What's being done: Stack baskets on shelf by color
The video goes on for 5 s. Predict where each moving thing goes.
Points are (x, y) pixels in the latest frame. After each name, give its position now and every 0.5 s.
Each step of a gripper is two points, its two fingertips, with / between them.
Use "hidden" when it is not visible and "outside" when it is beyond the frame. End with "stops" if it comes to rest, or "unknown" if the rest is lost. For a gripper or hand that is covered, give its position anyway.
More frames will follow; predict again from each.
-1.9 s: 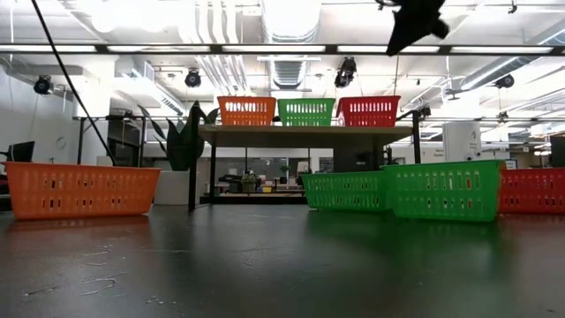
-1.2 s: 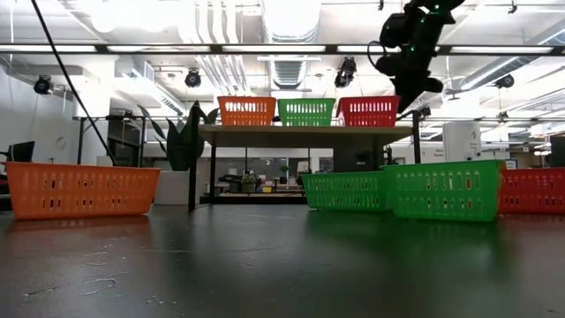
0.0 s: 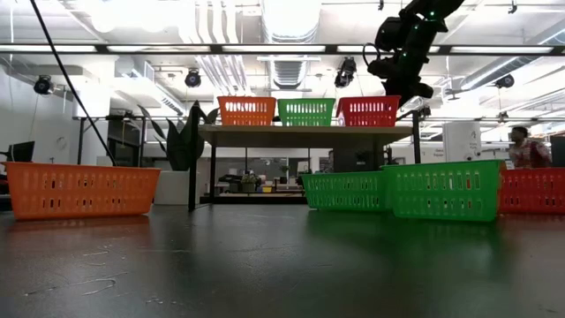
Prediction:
left gripper: outside outside outside outside outside outside outside outside (95, 143)/(99, 140) (19, 160)/(40, 160) (0, 171)/(23, 172)
right gripper: (393, 111)/(396, 112) (391, 112)/(395, 113) (386, 107)/(389, 108) (381, 103)/(384, 104) (375, 98)/(379, 99) (366, 110)/(370, 111) (365, 101)/(369, 102) (382, 55)/(386, 57) (391, 19)/(395, 22) (391, 10)/(395, 13) (392, 13)/(396, 16)

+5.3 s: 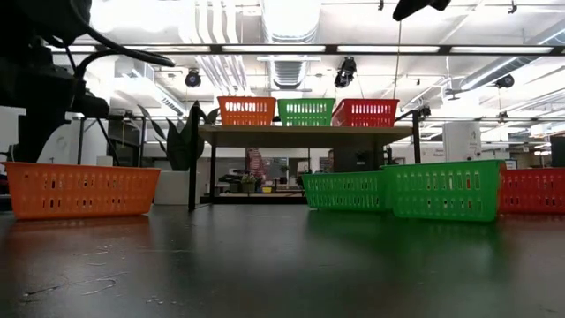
orange plastic basket: (82, 190) (77, 188) (121, 106) (167, 76) (214, 46) (243, 35) (244, 55) (246, 74) (246, 83) stops
left gripper: (0, 179)/(23, 179) (13, 178)/(19, 176) (76, 69)/(81, 66) (135, 45)/(139, 43) (193, 22)/(197, 21) (231, 17)/(234, 16) (235, 40)/(238, 39) (240, 63)/(242, 62) (242, 73)/(244, 71) stops
right gripper: (393, 18)/(397, 21) (394, 19)/(398, 22) (395, 42)/(400, 44) (399, 42)/(403, 45) (403, 42)/(407, 46) stops

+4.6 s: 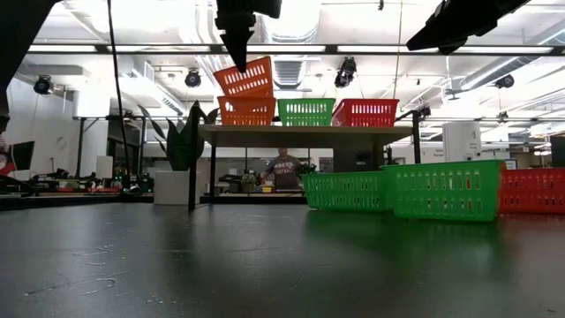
orange plastic basket: (246, 83) (246, 84) (246, 86) (246, 87) (245, 92) (245, 98) (242, 102) (239, 106) stops
left gripper: (242, 73)/(244, 72) (242, 73)/(244, 72) (242, 75)/(244, 73) (242, 77)/(244, 75) (242, 77)/(244, 75) (242, 77)/(244, 76) (253, 75)/(255, 74) (264, 73)/(266, 72) (231, 78)/(232, 77) (201, 103)/(203, 102) (201, 108)/(204, 107)

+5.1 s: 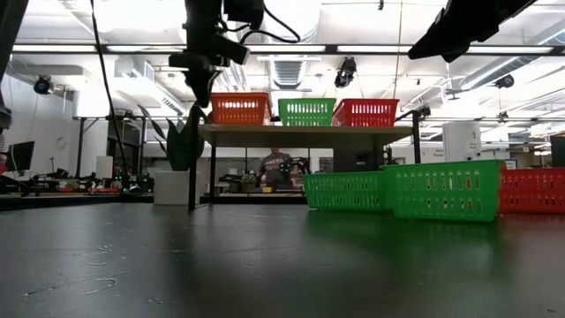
green plastic basket: (442, 190) (442, 190) (442, 190) (442, 190) (442, 190) (442, 190) (442, 190) (427, 160) (408, 123) (390, 85) (353, 63)
left gripper: (203, 108)/(206, 107) (204, 102)/(207, 101) (215, 31)/(218, 29) (206, 13)/(208, 10) (187, 25)/(189, 22) (168, 18)/(171, 14) (168, 15)/(171, 10) (168, 13)/(171, 9) stops
right gripper: (407, 54)/(411, 58) (407, 54)/(411, 58) (397, 69)/(401, 74) (406, 86)/(411, 90) (430, 99)/(436, 102) (456, 111)/(466, 114) (442, 156)/(451, 157) (433, 126)/(442, 127) (427, 77)/(434, 79) (420, 28)/(425, 31) (375, 24)/(379, 28)

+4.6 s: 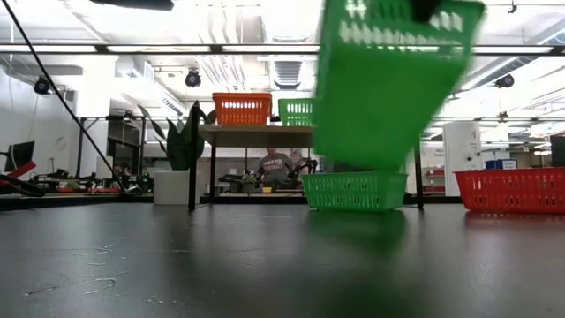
green plastic basket: (386, 78) (344, 59) (303, 40) (308, 67) (310, 74) (308, 88) (309, 90) (307, 109) stops
left gripper: (170, 11)/(173, 6) (173, 13)/(176, 8) (176, 15)/(178, 10) (176, 15)/(178, 10) (176, 15)/(178, 10) (176, 15)/(178, 10) (176, 15)/(178, 10) (176, 15)/(178, 10) (176, 15)/(178, 10) (177, 15)/(179, 9) (182, 13)/(185, 8)
right gripper: (418, 18)/(424, 21) (364, 26)/(368, 29) (309, 34)/(313, 37) (314, 60)/(317, 63) (315, 69)/(318, 72) (313, 83)/(316, 86) (313, 84)/(316, 86) (312, 81)/(314, 83) (304, 62)/(307, 64) (300, 34)/(305, 36) outside

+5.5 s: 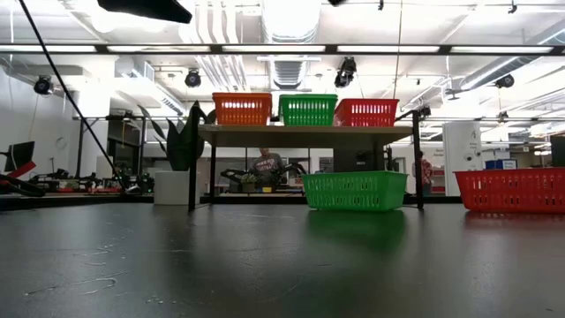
red plastic basket: (516, 191) (516, 191) (516, 191) (516, 191) (514, 191) (499, 191) (482, 191) (482, 191) (481, 189) stops
right gripper: (330, 4)/(335, 6) (413, 80)/(418, 82) (448, 115)/(453, 117) (484, 150)/(489, 151) (498, 175)/(503, 176) (458, 173)/(465, 175) (440, 156)/(453, 155) (490, 147)/(511, 141) (498, 157)/(520, 156) (510, 171)/(533, 171) (507, 168)/(529, 163)

